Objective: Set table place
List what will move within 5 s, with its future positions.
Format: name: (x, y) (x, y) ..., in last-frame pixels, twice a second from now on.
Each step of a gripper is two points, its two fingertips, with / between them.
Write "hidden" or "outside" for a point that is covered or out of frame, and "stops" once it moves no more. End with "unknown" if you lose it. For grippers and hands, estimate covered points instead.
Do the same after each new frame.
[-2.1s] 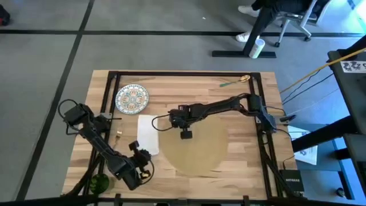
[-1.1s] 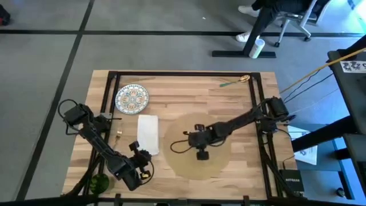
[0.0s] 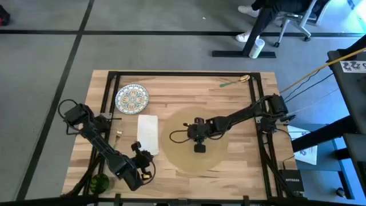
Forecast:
left gripper: (144, 163)/(141, 167) (145, 156)/(142, 160) (147, 150)/(144, 154) (149, 145)/(146, 148) (150, 139)/(148, 142) (152, 139)/(150, 143) (152, 138)/(150, 141) (153, 137)/(151, 140) (153, 137)/(150, 140) (152, 137)/(150, 141) (147, 136)/(147, 143)

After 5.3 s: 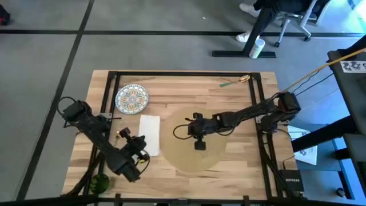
patterned plate: (132, 99) (132, 99) (132, 99) (132, 99) (132, 99) (133, 99) (133, 99) (133, 97) (138, 97) (147, 98) (154, 102)
left gripper: (145, 136)/(145, 144) (140, 132)/(139, 134) (144, 130)/(142, 132) (142, 113)/(139, 118) (140, 108)/(137, 113) (141, 109)/(138, 113) (141, 110)/(138, 113) (141, 109)/(139, 111) (146, 109)/(143, 111) (153, 109)/(151, 112) (157, 113)/(155, 115)
right gripper: (189, 130)/(189, 133) (178, 123)/(178, 125) (186, 125)/(186, 126) (187, 122)/(187, 124) (182, 116)/(182, 121) (182, 117)/(182, 121) (182, 117)/(182, 121) (182, 117)/(182, 121) (182, 116)/(182, 120) (185, 109)/(183, 113) (192, 99)/(190, 103)

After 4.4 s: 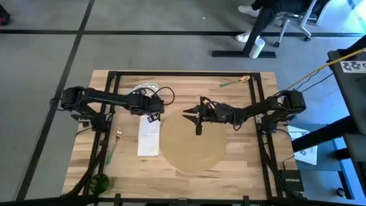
patterned plate: (146, 97) (153, 101) (159, 104) (166, 107) stops
left gripper: (152, 109)/(150, 111) (156, 112)/(154, 114) (161, 116)/(159, 118) (166, 120)/(164, 122) (168, 115)/(162, 120) (168, 110)/(163, 115) (170, 108)/(165, 113) (164, 105)/(158, 109) (157, 103)/(154, 108) (153, 103)/(152, 108) (153, 105)/(152, 110)
right gripper: (183, 111)/(182, 115) (191, 101)/(189, 105) (198, 92)/(196, 96) (205, 86)/(203, 91) (201, 92)/(200, 95) (200, 97)/(198, 100) (199, 100)/(197, 103) (192, 101)/(190, 105) (189, 102)/(186, 106) stops

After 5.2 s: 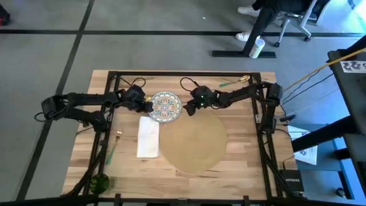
right gripper: (186, 103)/(183, 107) (186, 103)/(182, 106) (186, 103)/(182, 106) (186, 103)/(182, 106) (184, 104)/(180, 107) (181, 104)/(178, 107) stops

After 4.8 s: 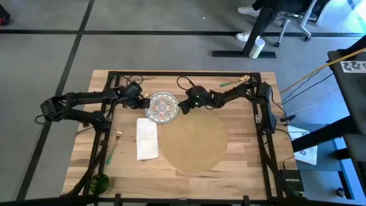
round tan placemat: (193, 140) (193, 140) (193, 141) (193, 140) (194, 141) (195, 141) (196, 142) (196, 142) (197, 145) (199, 147) (199, 148)
patterned plate: (162, 108) (162, 108) (163, 108) (163, 107) (164, 107) (166, 107) (167, 108) (167, 109) (169, 110) (174, 112) (175, 113)
left gripper: (150, 100)/(149, 106) (150, 102)/(149, 106) (150, 103)/(149, 106) (150, 103)/(149, 105) (151, 103)/(150, 105) (152, 104)/(151, 106) (153, 104)/(152, 107) (153, 106)/(152, 108) (156, 106)/(154, 108) (161, 105)/(160, 108) (161, 105)/(160, 108)
right gripper: (179, 104)/(178, 105) (179, 104)/(178, 105) (180, 104)/(178, 105) (180, 102)/(178, 104) (181, 101)/(180, 104) (182, 101)/(181, 103) (183, 100)/(182, 103) (181, 99)/(181, 102) (184, 102)/(183, 104) (189, 108)/(188, 110) (192, 109)/(191, 112)

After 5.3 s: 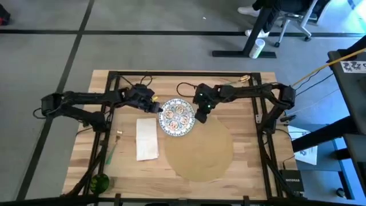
patterned plate: (177, 117) (180, 129) (186, 138) (192, 146) (195, 147) (197, 146) (197, 147) stops
left gripper: (163, 109)/(162, 112) (167, 118)/(166, 121) (172, 128)/(171, 130) (180, 134)/(178, 136) (184, 134)/(182, 137) (186, 133)/(185, 135) (187, 134)/(185, 136) (186, 135)/(184, 137) (187, 135)/(183, 138) stops
right gripper: (196, 114)/(194, 116) (200, 125)/(198, 128) (206, 136)/(205, 139) (214, 140)/(213, 142) (217, 141)/(216, 144) stops

